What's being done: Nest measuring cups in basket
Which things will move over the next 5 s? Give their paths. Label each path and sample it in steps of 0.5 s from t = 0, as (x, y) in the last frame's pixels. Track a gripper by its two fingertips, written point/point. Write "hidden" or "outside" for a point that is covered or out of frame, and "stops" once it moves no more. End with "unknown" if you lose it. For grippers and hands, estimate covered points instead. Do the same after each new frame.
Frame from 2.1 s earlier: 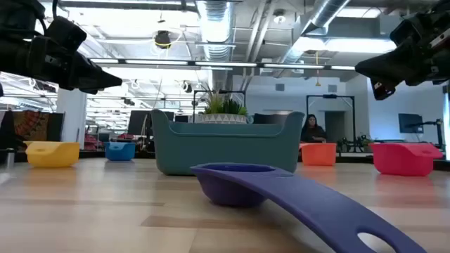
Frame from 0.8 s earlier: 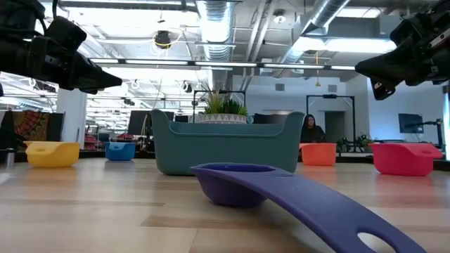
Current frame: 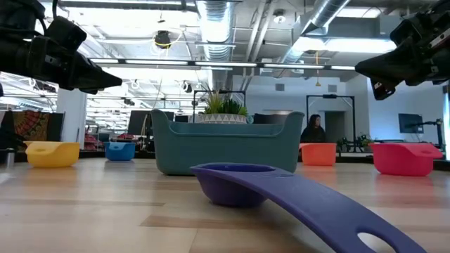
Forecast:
robot's left gripper: (119, 82)/(119, 82) (119, 81)/(119, 81) (124, 82)/(124, 82) (124, 85)/(124, 85) (122, 80)/(123, 77) (120, 81)/(126, 72) (141, 96)/(151, 88) (179, 79)/(188, 74) (228, 68)/(236, 61) (268, 73)/(278, 65) (312, 76)/(325, 63)
robot's right gripper: (359, 70)/(356, 73) (359, 70)/(356, 73) (358, 63)/(355, 66) (352, 58)/(350, 62) (345, 63)/(346, 68) (352, 46)/(352, 51) (343, 52)/(344, 60) (334, 98)/(339, 106) (354, 114)/(360, 119) (378, 105)/(386, 108) (409, 106)/(418, 109)

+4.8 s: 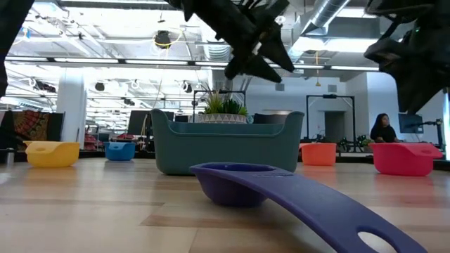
pink measuring cup: (404, 158) (404, 158) (404, 158) (404, 158) (388, 153) (379, 151) (369, 150) (344, 128) (319, 107) (316, 115) (313, 128)
robot's left gripper: (284, 78)/(295, 69) (353, 93)/(370, 81) (371, 132)/(391, 127) (366, 147)/(385, 144) (353, 155)/(370, 154) (361, 154)/(362, 154) (350, 148)/(350, 148) (318, 112)/(318, 112) (316, 102)/(316, 102) (311, 109)/(312, 109) (309, 126)/(309, 126)
robot's right gripper: (403, 111)/(412, 114) (415, 80)/(421, 84) (429, 72)/(434, 76) (428, 72)/(433, 76) (426, 72)/(432, 75) (427, 72)/(432, 76) (426, 72)/(431, 75) (420, 71)/(425, 74) (405, 71)/(413, 75) (402, 75)/(411, 78) (397, 76)/(407, 79)

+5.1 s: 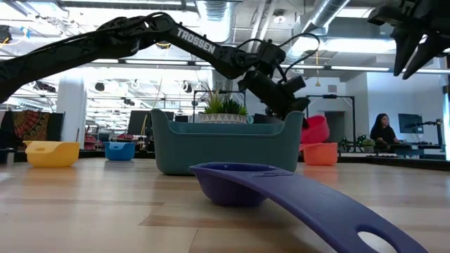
pink measuring cup: (313, 131) (316, 148) stops
robot's left gripper: (308, 126)/(308, 126) (308, 125)/(310, 125) (303, 115)/(307, 116) (294, 129)/(298, 129) (290, 135)/(291, 135) (289, 141)/(289, 141) (290, 144)/(290, 144) (291, 156)/(291, 156) (299, 153)/(299, 153) (291, 154)/(292, 154) (282, 122)/(282, 122)
robot's right gripper: (397, 76)/(406, 79) (397, 76)/(406, 79) (397, 76)/(406, 79) (393, 85)/(400, 87) (336, 122)/(337, 122) (324, 149)/(324, 150) (316, 147)/(317, 148) (316, 149)/(317, 149) (316, 148)/(317, 148) (316, 145)/(317, 146) (324, 112)/(327, 114)

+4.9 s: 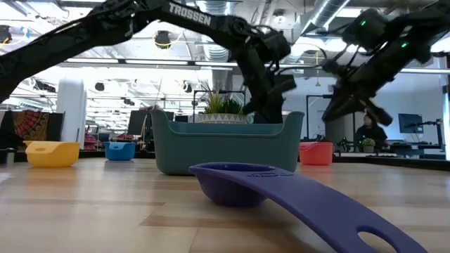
blue measuring cup: (120, 151) (120, 151) (120, 151) (120, 151) (120, 151) (120, 151) (120, 151) (120, 151) (121, 151) (127, 150) (160, 101)
robot's left gripper: (283, 131)/(283, 131) (259, 105)/(259, 105) (258, 92)/(258, 92) (256, 58)/(256, 58) (230, 36)/(230, 36) (166, 67)/(166, 67) (125, 103)/(126, 103) (109, 134)/(120, 134) (109, 145)/(116, 146) (120, 144)/(120, 144) (144, 98)/(144, 98)
robot's right gripper: (322, 118)/(324, 120) (331, 103)/(333, 106) (336, 98)/(338, 102) (340, 95)/(342, 99) (337, 90)/(338, 94) (327, 90)/(329, 94) (315, 81)/(317, 84) (313, 78)/(315, 81) (313, 78)/(315, 81) (314, 73)/(316, 77) (314, 59)/(315, 63)

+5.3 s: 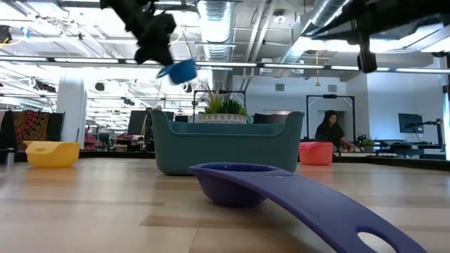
blue measuring cup: (180, 71) (238, 67) (284, 84) (293, 100) (302, 117) (309, 130) (313, 142) (313, 146) stops
robot's left gripper: (177, 69)/(177, 69) (228, 67)/(228, 67) (274, 83)/(274, 83) (297, 105)/(297, 105) (303, 120)/(303, 120) (301, 123)/(301, 123) (300, 123)/(302, 123) (299, 121)/(304, 119) (286, 103)/(290, 101) (277, 68)/(280, 65) (240, 64)/(244, 60)
robot's right gripper: (311, 35)/(312, 39) (329, 10)/(330, 14) (334, 14)/(335, 18) (331, 21)/(332, 25) (331, 27)/(332, 31) (331, 27)/(332, 31) (331, 27)/(332, 31) (333, 34)/(334, 38) (334, 40)/(336, 43) (334, 39)/(335, 42) (333, 37)/(335, 40)

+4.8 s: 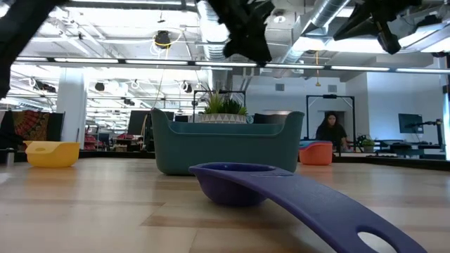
yellow measuring cup: (52, 154) (52, 154) (52, 154) (52, 154) (52, 154) (49, 153) (51, 153) (95, 133) (124, 124) (122, 146) (123, 154)
robot's left gripper: (268, 62)/(271, 60) (188, 73)/(192, 70) (116, 92)/(121, 90) (64, 119)/(71, 119) (44, 130)/(54, 132) (30, 145)/(36, 150) (44, 146)/(45, 147) (96, 116)/(96, 116) (143, 87)/(143, 87) (134, 135)/(133, 135) (130, 152)/(128, 151)
robot's right gripper: (333, 37)/(335, 41) (330, 40)/(332, 43) (309, 36)/(312, 41) (281, 37)/(289, 55) (272, 51)/(282, 68) (272, 47)/(281, 64) (272, 46)/(280, 63) (275, 39)/(281, 56) stops

